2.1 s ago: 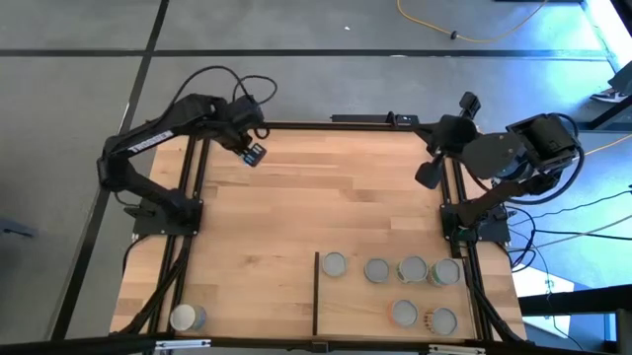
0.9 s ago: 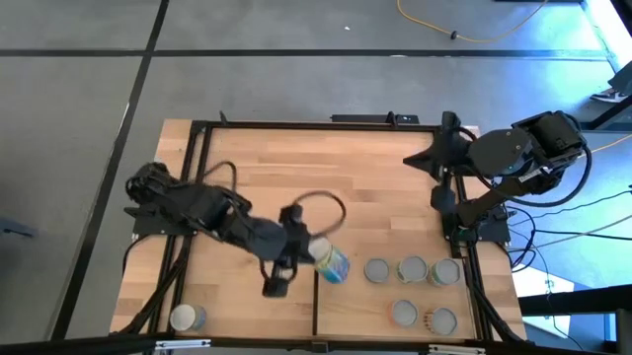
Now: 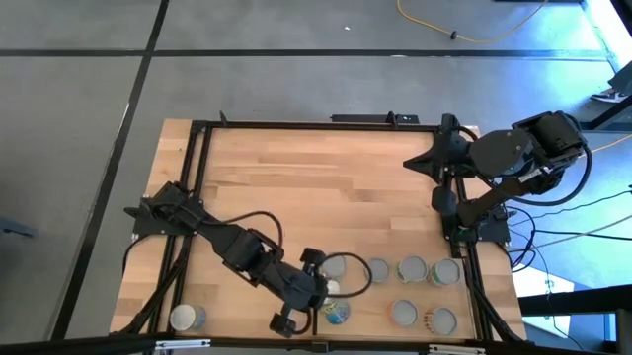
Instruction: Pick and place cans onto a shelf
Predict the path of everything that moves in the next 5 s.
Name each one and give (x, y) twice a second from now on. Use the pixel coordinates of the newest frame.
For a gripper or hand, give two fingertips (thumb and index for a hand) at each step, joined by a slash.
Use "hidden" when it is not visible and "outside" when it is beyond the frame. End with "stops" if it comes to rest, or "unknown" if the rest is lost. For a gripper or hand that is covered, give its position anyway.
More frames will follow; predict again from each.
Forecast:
tall blue-green can: (334, 305) (331, 307) (334, 305) (338, 302) (346, 299) (354, 296) (355, 296) (349, 298) (342, 302) stops
robot's left gripper: (321, 304)/(321, 304) (317, 308)/(317, 308) (319, 306)/(317, 309) (322, 307)/(320, 312) (324, 305)/(322, 309) (322, 298)/(320, 302) (316, 263)/(315, 268) (310, 261)/(309, 266) (312, 254)/(311, 259) stops
robot's right gripper: (403, 166)/(403, 165) (403, 165)/(403, 165) (403, 166)/(403, 165) (403, 165)/(403, 165) (403, 165)/(403, 165) (402, 195)/(402, 194) (391, 246)/(391, 245) (378, 285)/(376, 276) (373, 304)/(371, 295) (352, 331)/(351, 321) (345, 329)/(344, 321)

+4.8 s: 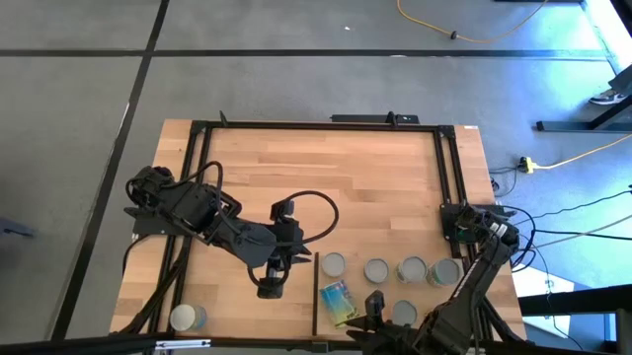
tall blue-green can: (340, 304) (342, 302) (344, 300) (344, 300) (344, 299) (340, 297) (339, 296) (337, 292) stops
hand on the right: outside outside outside outside outside outside (107, 92)/(117, 99) (194, 37)/(201, 44) (278, 10)/(277, 20) outside outside
robot's right gripper: (346, 331)/(345, 322) (347, 326)/(346, 317) (347, 323)/(346, 315) (357, 324)/(356, 317) (360, 318)/(359, 312) (358, 313)/(357, 306) (355, 310)/(354, 303) (352, 305)/(351, 300) stops

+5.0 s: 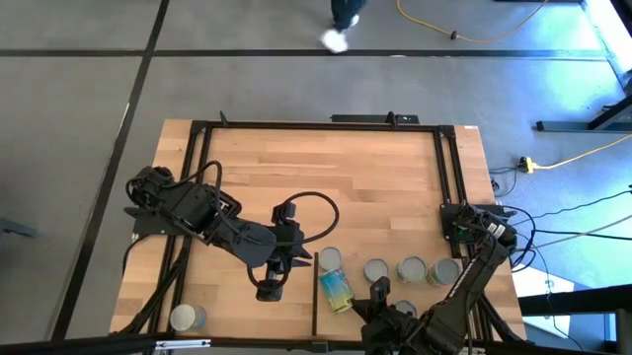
tall blue-green can: (337, 291) (337, 291) (338, 295) (339, 300) (341, 305) (344, 307) (344, 303) (346, 304) stops
robot's right gripper: (352, 304)/(352, 301) (352, 303)/(352, 302) (351, 305)/(351, 303) (351, 309)/(351, 307) (354, 311)/(353, 309) (355, 309)/(354, 307) (354, 300)/(354, 298) (351, 295)/(350, 294) (370, 312)/(369, 311) (375, 324)/(374, 322) (378, 327)/(377, 325)

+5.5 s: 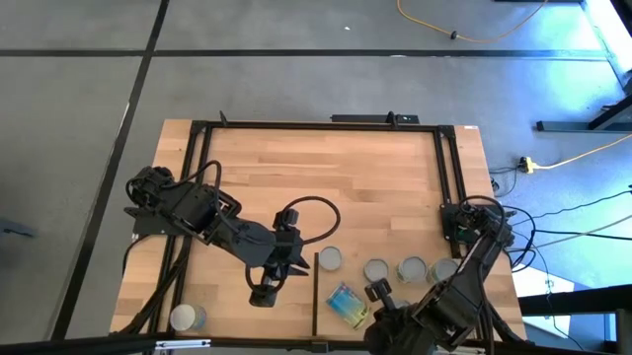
tall blue-green can: (349, 306) (348, 305) (347, 304) (347, 300) (344, 294) (340, 290) (339, 285) (339, 285) (339, 290) (340, 295) (344, 298)
short silver-topped can: (330, 258) (330, 258) (330, 258) (330, 258) (330, 258) (330, 256) (328, 246) stops
robot's right gripper: (374, 330)/(373, 327) (371, 327)/(368, 322) (364, 321)/(361, 316) (365, 317)/(362, 312) (360, 308)/(358, 304) (357, 303)/(355, 299) (354, 298)/(352, 294) (354, 297)/(353, 295) (353, 297)/(353, 296) (353, 303)/(353, 302) (358, 303)/(358, 303)

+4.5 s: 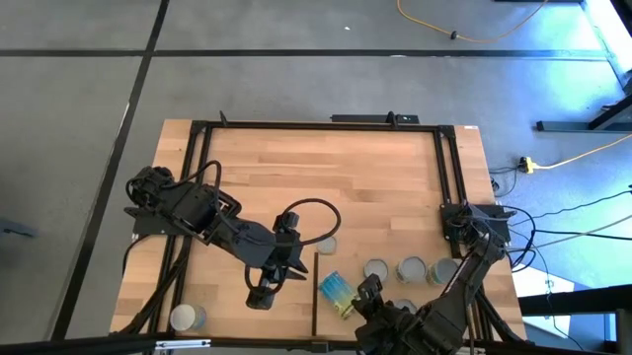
tall blue-green can: (340, 295) (344, 298) (350, 302) (354, 308) stops
robot's left gripper: (307, 274)/(306, 279) (307, 274)/(306, 279) (307, 274)/(306, 279) (307, 274)/(306, 279) (307, 274)/(306, 279) (307, 274)/(306, 279) (306, 274)/(305, 279) (297, 277)/(296, 280) (322, 294)/(322, 294) (327, 312)/(327, 312) (332, 300)/(332, 300)
robot's right gripper: (353, 303)/(353, 302) (358, 303)/(358, 303) (363, 303)/(363, 303) (364, 306)/(364, 306) (357, 296)/(357, 296) (357, 295)/(356, 293) (354, 294)/(353, 290) (364, 284)/(364, 283) (402, 294)/(402, 293) (412, 304)/(412, 304) (412, 305)/(411, 304)

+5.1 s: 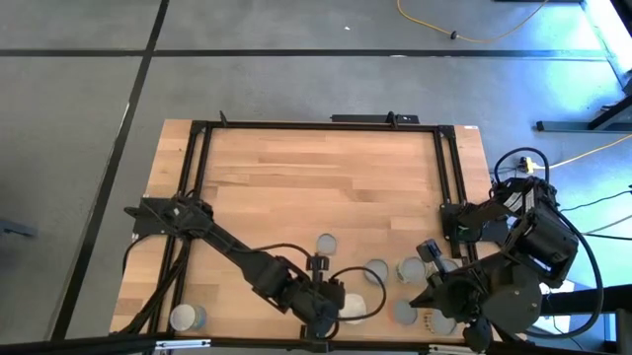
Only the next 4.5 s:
tall blue-green can: (352, 308) (360, 310) (368, 312) stops
robot's left gripper: (333, 302)/(333, 302) (343, 306)/(343, 306) (355, 302)/(355, 302) (330, 293)/(330, 293) (264, 290)/(264, 290) (234, 311)/(235, 312) (196, 313)/(200, 317) (190, 322)/(194, 324) (193, 318)/(197, 320) (191, 316)/(195, 318)

